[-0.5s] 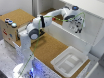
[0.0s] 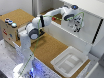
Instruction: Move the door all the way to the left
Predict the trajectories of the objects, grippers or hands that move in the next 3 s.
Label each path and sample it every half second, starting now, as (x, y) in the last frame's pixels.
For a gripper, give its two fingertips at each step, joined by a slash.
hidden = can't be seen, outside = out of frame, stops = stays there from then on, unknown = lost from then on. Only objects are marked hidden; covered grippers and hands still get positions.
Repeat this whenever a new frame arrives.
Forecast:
white sliding cabinet door: (79, 23) (75, 21) (72, 20) (68, 18) (64, 16) (60, 14) (57, 12)
gripper: (77, 26)/(76, 25) (75, 25)/(73, 24) (71, 23)/(69, 22) (66, 21)/(65, 20) (63, 19)/(61, 18) (58, 16)/(57, 16) (54, 14)/(52, 14)

